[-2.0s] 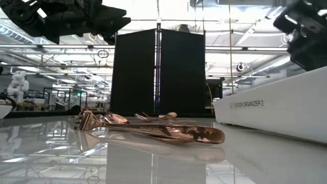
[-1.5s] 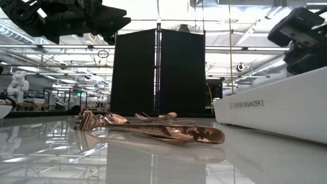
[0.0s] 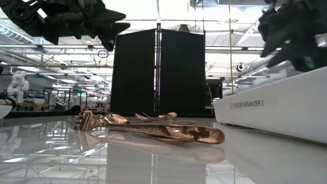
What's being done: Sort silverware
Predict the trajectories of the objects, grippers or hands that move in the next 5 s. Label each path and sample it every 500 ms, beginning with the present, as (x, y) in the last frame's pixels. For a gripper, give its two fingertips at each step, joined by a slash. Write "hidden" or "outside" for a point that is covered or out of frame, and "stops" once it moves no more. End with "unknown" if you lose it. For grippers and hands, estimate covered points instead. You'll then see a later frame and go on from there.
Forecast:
copper fork: (169, 120) (169, 120) (169, 120) (169, 120) (169, 120) (173, 107) (179, 92) (204, 75) (257, 56) (294, 71) hidden
robot's left gripper: (129, 24)/(125, 16) (126, 62)/(127, 56) (124, 68)/(125, 64) (124, 69)/(124, 66) (126, 65)/(126, 63) (126, 65)/(126, 63) (126, 64)/(126, 62) (126, 64)/(126, 62) (130, 52)/(129, 49) (132, 41)/(129, 37) (132, 40)/(129, 37)
robot's right gripper: (262, 59)/(267, 67) (216, 58)/(218, 64) (178, 80)/(179, 82) (169, 114)/(170, 113) (169, 120)/(170, 119) (170, 123)/(170, 123) (167, 96)/(168, 96) (192, 77)/(192, 77) (239, 67)/(239, 67) (298, 84)/(298, 84) (315, 89)/(316, 89)

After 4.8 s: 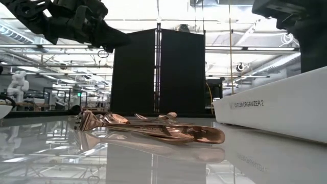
robot's left gripper: (132, 41)/(129, 37) (132, 39)/(129, 36) (132, 39)/(129, 35) (132, 39)/(129, 36) (131, 39)/(128, 35) (129, 45)/(126, 41) (116, 83)/(118, 82) (120, 82)/(122, 81) (123, 78)/(124, 77) stops
robot's right gripper: (311, 88)/(311, 88) outside outside (313, 84)/(325, 86) (185, 61)/(190, 66) (149, 80)/(154, 83) (147, 86)/(150, 88) (147, 92)/(146, 91) (145, 107)/(143, 106) (146, 125)/(144, 123) (149, 119)/(149, 119)

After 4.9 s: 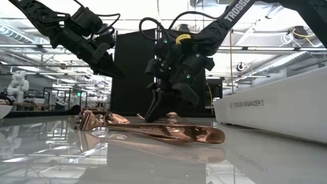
copper fork: (150, 121) (155, 97) (164, 85) (166, 85) (159, 79) (158, 79) (157, 74) (152, 53) (148, 31) (145, 13) (145, 12)
robot's left gripper: (123, 78)/(124, 77) (125, 75)/(125, 74) (133, 55)/(129, 55) (144, 70)/(142, 74) (146, 76)/(144, 82) (146, 77)/(144, 81) (144, 81)/(144, 81) (139, 84)/(139, 84) (134, 37)/(134, 36) (143, 21)/(143, 20) (142, 19)/(142, 19)
robot's right gripper: (149, 123)/(148, 123) (145, 86)/(145, 86) (159, 86)/(159, 86) (159, 85)/(159, 86) (152, 78)/(152, 78) (152, 78)/(152, 78) (152, 78)/(152, 78) (164, 55)/(166, 57) (177, 31)/(178, 34) (150, 11)/(151, 19) (140, 7)/(141, 13)

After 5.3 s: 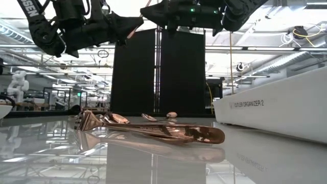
copper fork: (145, 11) (145, 10) (161, 7) (188, 32) (229, 50) (273, 66) hidden hidden hidden hidden hidden
robot's left gripper: (143, 19)/(142, 19) (145, 28)/(143, 25) (145, 59)/(143, 54) (143, 64)/(141, 60) (139, 74)/(136, 70) (138, 76)/(133, 71) (140, 70)/(134, 64) (140, 70)/(134, 64) (140, 70)/(134, 64) (140, 70)/(134, 64) (135, 62)/(123, 56)
robot's right gripper: (141, 9)/(141, 11) (141, 10)/(141, 10) (157, 5)/(157, 5) (180, 34)/(180, 34) (238, 45)/(238, 45) outside outside outside outside outside (250, 36)/(253, 40)

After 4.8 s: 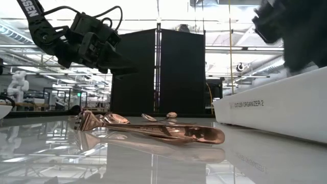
copper spoon: (100, 117) (100, 117) (100, 117) (100, 117) (100, 117) (100, 117) (112, 98) (128, 75) (122, 43) (127, 26) (145, 32)
robot's left gripper: (140, 70)/(134, 64) (113, 43)/(90, 35) (122, 87)/(116, 90) (123, 78)/(119, 81) (105, 106)/(96, 108) (100, 117)/(91, 117) (95, 116)/(95, 116) (116, 92)/(116, 92) (129, 35)/(129, 35) (137, 26)/(137, 26) (144, 24)/(144, 24)
robot's right gripper: (289, 68)/(293, 72) (204, 2)/(205, 6) (200, 14)/(201, 18) (200, 41)/(200, 43) (214, 68)/(214, 69) (208, 69)/(208, 70) (203, 70)/(203, 71) (201, 70)/(201, 71) (186, 47)/(187, 48) (148, 5)/(149, 7) (149, 1)/(152, 6)

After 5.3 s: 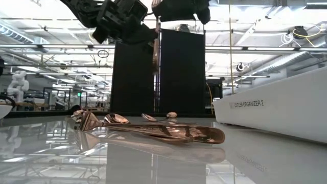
copper spoon: (156, 35) (159, 32) (161, 30) (163, 29) hidden hidden hidden hidden hidden hidden hidden
robot's left gripper: (155, 34)/(155, 34) (159, 29)/(159, 29) (158, 29)/(158, 28) (152, 33)/(141, 24) outside (145, 48)/(133, 38) (140, 60)/(129, 51) (139, 60)/(127, 52) (138, 58)/(125, 50) (138, 58)/(125, 50) (136, 61)/(124, 52)
robot's right gripper: (155, 13)/(160, 18) (158, 17)/(163, 21) (156, 14)/(156, 14) (172, 4)/(172, 4) outside outside (267, 46)/(267, 46) outside outside outside (286, 66)/(294, 68)

